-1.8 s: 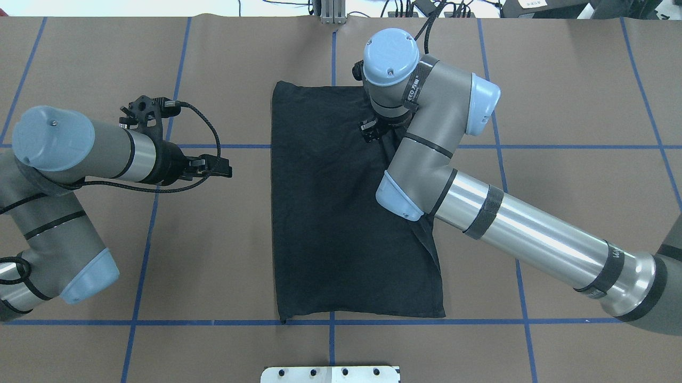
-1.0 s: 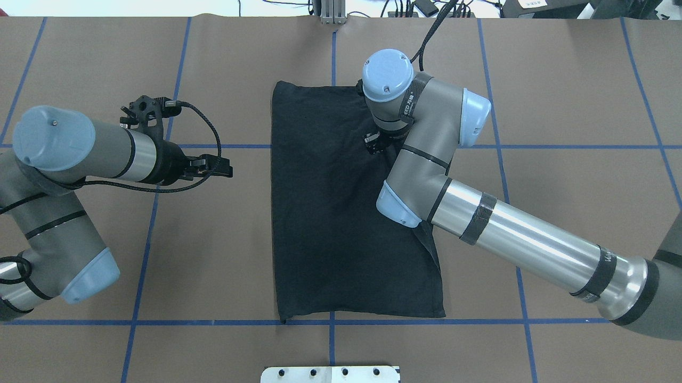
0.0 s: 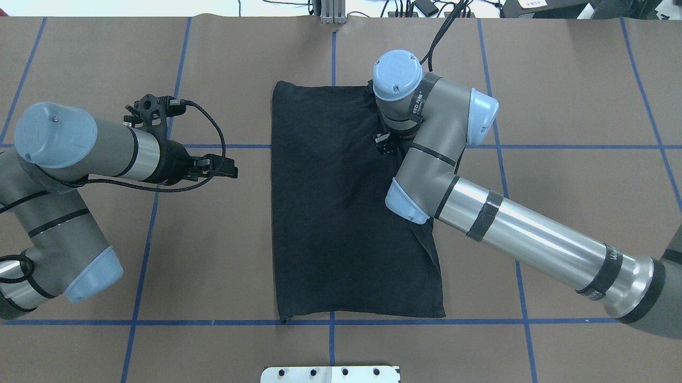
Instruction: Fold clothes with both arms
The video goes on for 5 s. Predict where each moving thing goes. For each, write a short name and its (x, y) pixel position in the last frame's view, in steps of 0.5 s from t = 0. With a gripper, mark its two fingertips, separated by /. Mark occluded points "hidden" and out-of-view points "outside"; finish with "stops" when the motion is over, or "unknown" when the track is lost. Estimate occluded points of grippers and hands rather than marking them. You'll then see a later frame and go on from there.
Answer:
robot's left gripper: (199, 175)/(235, 173) (205, 173)/(241, 170) (212, 170)/(248, 166) (216, 166)/(253, 162) (215, 158)/(252, 155) stops
robot's right gripper: (395, 152)/(422, 140) (417, 147)/(444, 136) (436, 131)/(464, 120) (415, 137)/(445, 127) (396, 153)/(426, 144) (378, 173)/(408, 165) (386, 197)/(417, 188) (403, 223)/(435, 213) (411, 250)/(441, 239) (412, 260)/(441, 248) (420, 256)/(447, 245)

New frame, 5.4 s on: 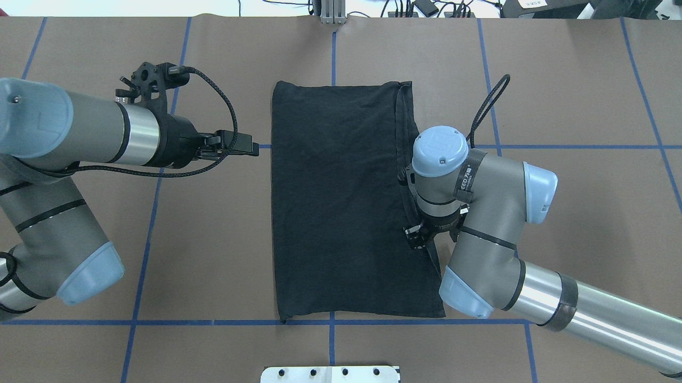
robot's right gripper: (424, 250)/(451, 240) (431, 242)/(457, 232) (445, 241)/(472, 231) (438, 233)/(466, 223) (416, 241)/(444, 229) (419, 242)/(446, 230) (421, 235)/(448, 225) (429, 224)/(456, 214) (438, 223)/(465, 212) (424, 209)/(453, 200) (406, 198)/(435, 188)

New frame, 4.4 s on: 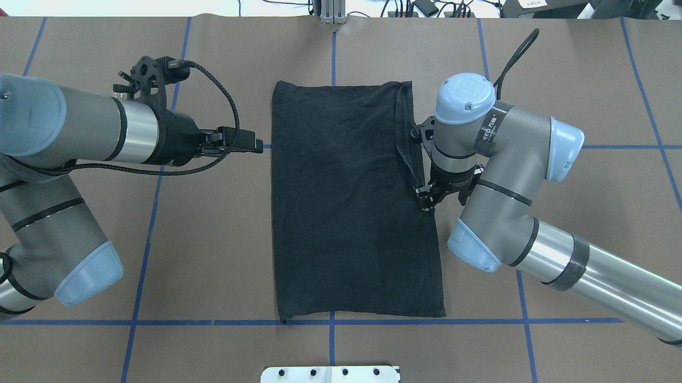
robot's right gripper: (430, 213)/(459, 203) (409, 200)/(438, 191) (404, 191)/(432, 182) (415, 182)/(442, 173) (434, 175)/(461, 167) (432, 165)/(460, 158) (406, 159)/(433, 151) (402, 158)/(428, 149) (407, 153)/(433, 144) (420, 148)/(446, 140) (424, 147)/(450, 139)

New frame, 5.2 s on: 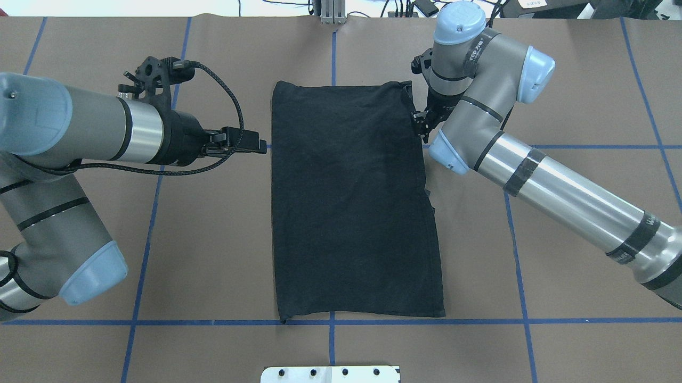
robot's left gripper: (226, 151)/(263, 148) (225, 151)/(263, 148) (225, 151)/(262, 148) (225, 151)/(263, 148) (226, 151)/(264, 148) (226, 151)/(264, 148) (227, 152)/(265, 148) (244, 185)/(282, 174) (273, 247)/(309, 235) (270, 292)/(304, 280) (266, 307)/(301, 296)
robot's right gripper: (425, 140)/(452, 132) (415, 125)/(441, 117) (411, 115)/(436, 107) (406, 108)/(431, 99) (411, 112)/(436, 103) (415, 111)/(440, 103) (408, 112)/(437, 107) (422, 130)/(456, 130) (450, 153)/(487, 155) (459, 166)/(497, 169) (460, 168)/(498, 172)

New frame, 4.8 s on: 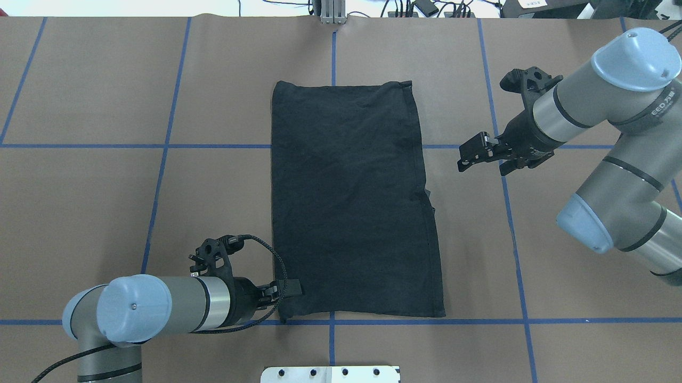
robot's left gripper: (267, 301)/(302, 290) (268, 315)/(301, 305) (279, 324)/(301, 318) (285, 327)/(306, 322) (285, 319)/(306, 314) (284, 311)/(302, 306) (291, 310)/(295, 309) (296, 302)/(297, 302) (300, 301)/(301, 300) stops
robot's right gripper: (460, 168)/(498, 171) (460, 169)/(498, 172) (460, 170)/(498, 173) (460, 170)/(498, 173) (460, 171)/(498, 174) (459, 171)/(498, 174) (459, 173)/(497, 176) (444, 191)/(483, 196) (413, 227)/(453, 236) (396, 259)/(435, 272) (405, 267)/(444, 280)

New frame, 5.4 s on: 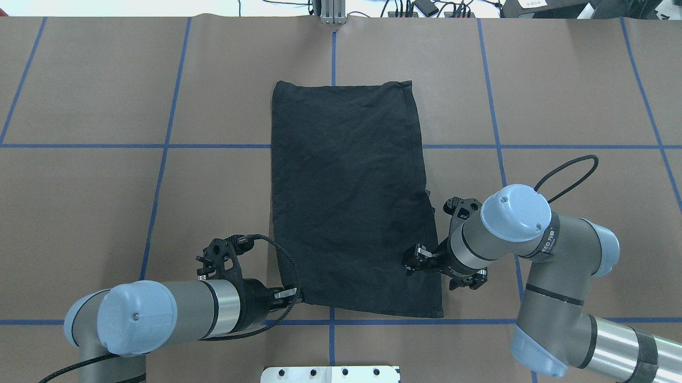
black folded garment: (352, 200) (352, 200) (352, 200) (352, 200) (352, 200) (352, 200) (352, 200) (352, 198) (349, 206) (349, 220) (351, 230)
robot's left gripper: (300, 295)/(301, 295) (300, 295)/(302, 295) (300, 295)/(302, 295) (300, 296)/(302, 296) (300, 295)/(302, 295) (300, 295)/(301, 294) (300, 295)/(301, 294) (300, 293)/(302, 292) (296, 297)/(297, 296) (281, 305)/(282, 304) (271, 317)/(272, 317)
robot's right gripper: (409, 272)/(448, 285) (405, 288)/(444, 301) (405, 293)/(442, 306) (410, 293)/(444, 305) (415, 294)/(442, 304) (419, 292)/(436, 298) (422, 293)/(430, 296) (423, 292)/(425, 293) (421, 298)/(423, 299) (425, 324)/(426, 324) (425, 339)/(427, 340)

